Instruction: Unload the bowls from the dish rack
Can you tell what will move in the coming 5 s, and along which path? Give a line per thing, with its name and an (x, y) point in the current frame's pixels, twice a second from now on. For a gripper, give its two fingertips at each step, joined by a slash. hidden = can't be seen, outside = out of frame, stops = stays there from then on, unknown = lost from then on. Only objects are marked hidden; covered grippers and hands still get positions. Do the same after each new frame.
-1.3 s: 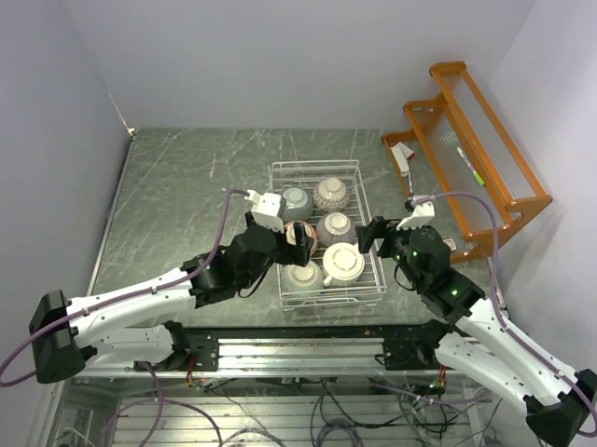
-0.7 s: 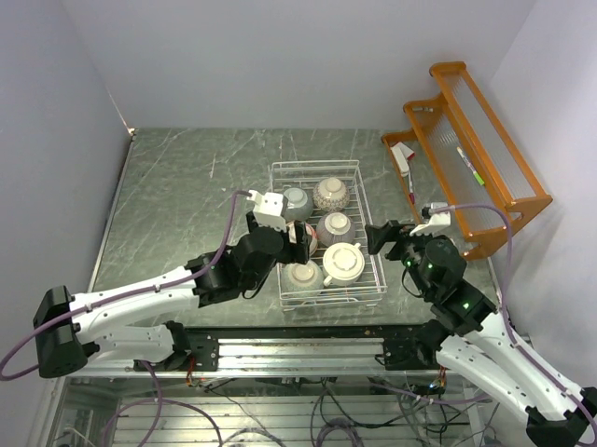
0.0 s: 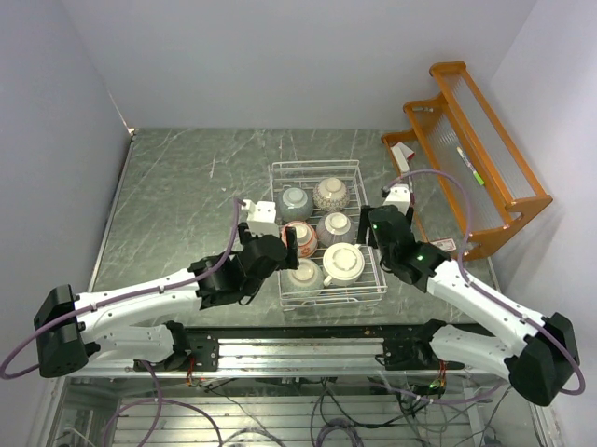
white wire dish rack: (325, 233) (325, 233) (325, 233) (325, 233) (320, 231) (309, 228) (281, 222) (255, 218) (246, 217) stops
purple striped bowl: (336, 229) (336, 229) (336, 229) (336, 229) (331, 227) (320, 224) (294, 218) (269, 213) (261, 212) (261, 212) (257, 210)
red and white patterned bowl: (299, 239) (299, 239) (299, 239) (299, 239) (295, 238) (284, 234) (258, 227) (233, 222) (224, 221) stops
blue-grey bowl: (296, 204) (296, 204) (296, 204) (296, 204) (290, 203) (279, 200) (255, 193) (231, 188) (223, 187) (223, 187) (217, 187)
brown speckled bowl: (331, 194) (331, 194) (331, 194) (331, 194) (326, 193) (315, 189) (293, 184) (269, 180) (261, 179) (261, 179) (255, 176)
cream two-handled bowl: (343, 264) (343, 264) (343, 264) (343, 264) (339, 261) (327, 257) (299, 251) (271, 246) (262, 245) stops
pale grey-green bowl: (303, 278) (303, 278) (303, 278) (303, 278) (300, 276) (287, 272) hidden (222, 257) stops
robot's left gripper: (267, 239)/(297, 242) (264, 241)/(291, 243) (267, 245)/(294, 248) (268, 245)/(295, 248) (267, 243)/(293, 246) (265, 242)/(292, 244) (264, 243)/(289, 244) (244, 246)/(268, 244) stops
robot's right gripper: (364, 224)/(390, 225) (371, 229)/(384, 229) (370, 232)/(375, 232) (371, 232)/(373, 232) (367, 230)/(369, 230) (356, 227)/(358, 227) (326, 222)/(327, 222) (294, 216)/(296, 217) (277, 222)/(296, 222) (290, 243)/(308, 241) (293, 243)/(295, 243)

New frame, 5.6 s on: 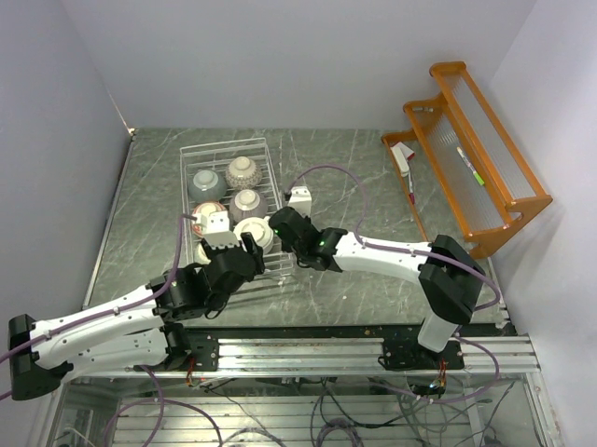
white wire dish rack: (234, 212) (234, 212) (234, 212) (234, 212) (234, 212) (235, 212) (239, 212) (248, 209) (251, 206) (245, 202) (238, 198)
purple striped bowl: (248, 205) (248, 205) (248, 205) (248, 205) (248, 205) (249, 205) (253, 205) (261, 203) (264, 200) (260, 196) (254, 192)
red and white patterned bowl: (211, 219) (211, 219) (211, 219) (211, 219) (211, 219) (211, 219) (215, 217) (223, 213) (226, 210) (222, 205) (216, 200)
blue-grey bowl: (207, 185) (207, 185) (207, 185) (207, 185) (207, 185) (208, 185) (213, 184) (222, 180) (226, 177) (223, 173) (218, 168)
brown speckled bowl: (243, 173) (243, 173) (243, 173) (243, 173) (243, 173) (244, 173) (250, 172) (259, 170) (263, 168) (260, 164) (255, 160)
cream two-handled bowl: (253, 237) (253, 237) (253, 237) (253, 237) (253, 237) (253, 237) (257, 237) (263, 234) (266, 231) (260, 226) (253, 222)
pale grey-green bowl: (216, 254) (216, 254) (216, 254) (216, 254) (216, 254) (217, 254) (220, 253) (225, 249) (227, 246) (221, 240) (213, 236)
robot's left gripper: (237, 249)/(261, 246) (234, 252)/(259, 249) (229, 252)/(254, 248) (204, 254)/(230, 248) (191, 259)/(218, 250) (191, 260)/(217, 251) (191, 260)/(218, 252) (192, 259)/(218, 251) (195, 258)/(222, 250) stops
robot's right gripper: (285, 235)/(287, 234) (284, 239)/(299, 237) (291, 237)/(304, 235) (284, 209)/(296, 208) (273, 193)/(284, 191) (272, 182)/(276, 182) (280, 183)/(282, 183) (293, 181)/(294, 182) (294, 180)/(296, 181) (289, 177)/(290, 177) (280, 174)/(282, 174)

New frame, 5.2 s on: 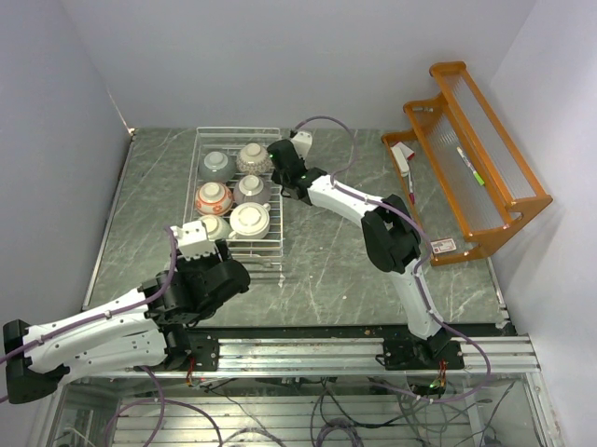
robot's left gripper: (200, 259)/(227, 252) (209, 253)/(238, 247) (222, 220)/(250, 216) (237, 184)/(266, 184) (245, 177)/(269, 180) (242, 168)/(266, 169) (239, 176)/(265, 177) (237, 181)/(262, 183) (240, 179)/(259, 181) (238, 177)/(262, 180) (244, 175)/(259, 176)
robot's right gripper: (277, 173)/(281, 174) (269, 173)/(288, 176) (310, 175)/(329, 179) (345, 212)/(365, 215) (345, 218)/(369, 219) (342, 217)/(367, 217) (341, 219)/(365, 219) stops

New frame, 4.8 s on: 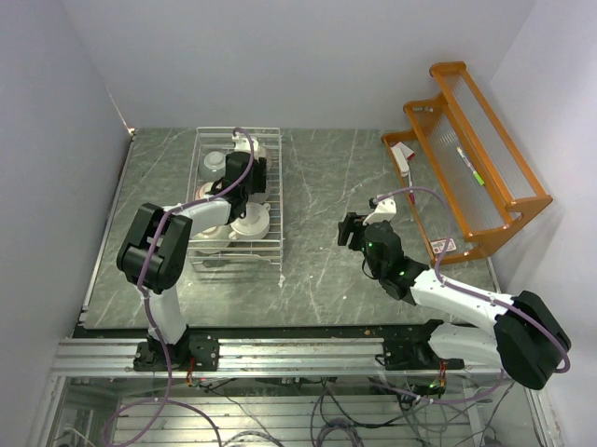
purple striped bowl: (252, 191) (252, 191) (252, 190) (251, 183) (250, 177) (262, 171) (274, 190) (282, 197) (290, 204) (297, 212) (303, 211)
robot's left gripper: (241, 175)/(261, 177) (243, 175)/(259, 176) (242, 175)/(259, 177) (239, 168)/(256, 169) (237, 159)/(255, 159) (247, 154)/(264, 153) (259, 175)/(273, 174) (269, 184)/(280, 183) (277, 193)/(288, 192) (283, 196)/(294, 196) (289, 199)/(300, 199)
robot's right gripper: (340, 222)/(362, 222) (340, 223)/(362, 223) (340, 223)/(361, 223) (340, 223)/(361, 223) (338, 223)/(359, 223) (334, 222)/(354, 221) (316, 220)/(334, 215) (310, 224)/(312, 225) (308, 217)/(307, 221) (306, 211)/(305, 214) (306, 210)/(305, 211)

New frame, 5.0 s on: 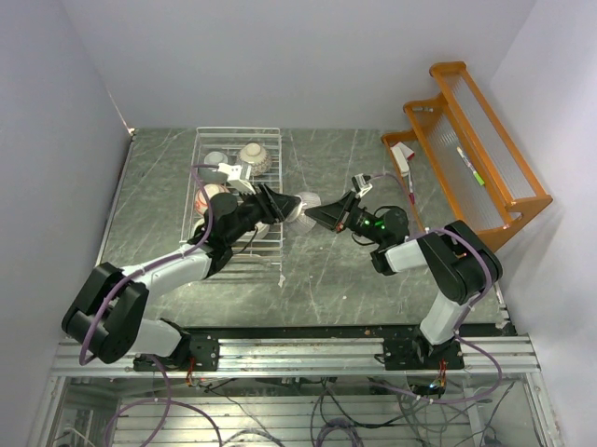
purple striped bowl: (303, 211) (305, 214) (325, 177) (350, 218) (361, 223) (364, 229) stops
robot's left gripper: (289, 198)/(300, 198) (286, 193)/(296, 193) (259, 195)/(275, 195) (253, 207)/(269, 208) (251, 208)/(267, 208) (248, 211)/(264, 211) (245, 212)/(261, 212) (240, 197)/(259, 196) (211, 182)/(241, 178) (196, 189)/(225, 184) (197, 190)/(222, 187)
robot's right gripper: (305, 211)/(305, 211) (306, 212)/(306, 212) (313, 180)/(314, 179) (329, 224)/(331, 223) (345, 229)/(347, 228) (349, 242)/(352, 240) (341, 236)/(360, 226) (342, 213)/(365, 206) (336, 226)/(357, 219) (333, 230)/(353, 222) (333, 231)/(353, 224)

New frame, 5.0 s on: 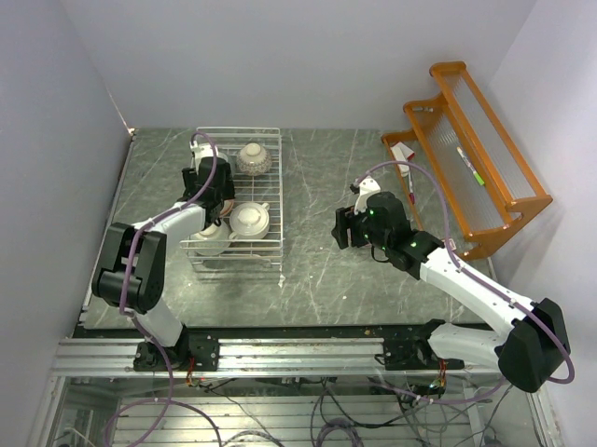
red and white patterned bowl: (215, 199) (216, 199) (217, 197) (222, 186) (235, 177) (254, 179) (265, 183) (270, 188) (275, 193) (283, 198) (285, 197)
robot's left gripper: (197, 190)/(222, 186) (203, 187)/(219, 184) (203, 188)/(220, 185) (206, 170)/(223, 168) (212, 155)/(229, 151) (239, 172)/(252, 169) (247, 172)/(256, 169) (252, 179)/(259, 175) (263, 183)/(270, 180) (268, 186)/(276, 184) (270, 183)/(277, 182)
robot's right gripper: (333, 231)/(353, 224) (334, 232)/(353, 225) (332, 231)/(352, 224) (332, 231)/(351, 224) (326, 234)/(344, 227) (315, 223)/(331, 217) (310, 198)/(312, 195) (307, 192)/(304, 191) (298, 191)/(296, 190) (294, 191)/(291, 191) (292, 193)/(291, 193)

